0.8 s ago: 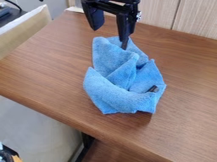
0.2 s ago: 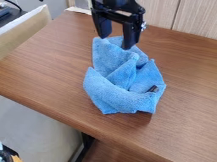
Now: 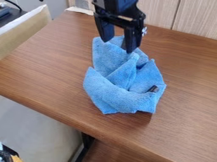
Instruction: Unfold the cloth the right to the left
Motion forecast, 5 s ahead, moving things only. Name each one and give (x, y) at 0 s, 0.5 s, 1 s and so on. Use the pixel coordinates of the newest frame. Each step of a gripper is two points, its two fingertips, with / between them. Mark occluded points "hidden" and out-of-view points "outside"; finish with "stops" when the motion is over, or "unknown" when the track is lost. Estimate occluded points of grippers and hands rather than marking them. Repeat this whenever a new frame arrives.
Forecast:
blue cloth: (122, 78) (122, 78) (122, 78) (123, 78) (119, 77) (110, 77) (101, 76) (95, 82) (93, 84) (92, 86) (91, 87)
black robot gripper: (106, 42)/(130, 53) (109, 54)/(129, 69) (114, 62)/(129, 77) (121, 66)/(129, 74) (114, 62)/(119, 67) (86, 48)/(92, 53) (59, 34)/(66, 39) (35, 61)/(43, 65) (29, 76)/(40, 77) (22, 66)/(46, 71) (18, 60)/(49, 68)

